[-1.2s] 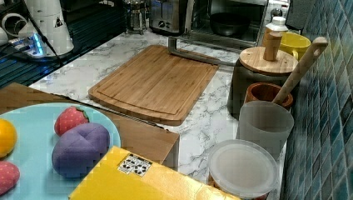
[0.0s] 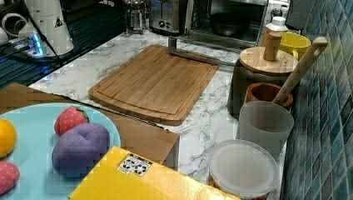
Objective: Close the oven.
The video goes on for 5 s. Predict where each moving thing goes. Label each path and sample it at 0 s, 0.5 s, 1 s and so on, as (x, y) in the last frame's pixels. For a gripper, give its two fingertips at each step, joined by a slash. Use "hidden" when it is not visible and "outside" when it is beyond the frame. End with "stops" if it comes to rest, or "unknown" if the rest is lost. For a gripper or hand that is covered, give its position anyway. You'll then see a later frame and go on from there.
glass toaster oven door: (212, 46) (212, 46) (212, 46) (212, 46) (212, 46) (212, 46) (212, 45) (212, 42) (216, 34) (220, 27) (222, 23)
black robot gripper: outside outside (186, 43)/(197, 43) (189, 50)/(201, 49) (190, 53)/(198, 52) (189, 54)/(197, 54) (189, 53)/(197, 53) (189, 47)/(198, 46) (193, 33)/(204, 33) (197, 23)/(208, 25) outside

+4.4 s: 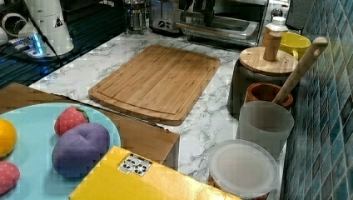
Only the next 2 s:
glass toaster oven door: (220, 28) (222, 24) (224, 21) stops

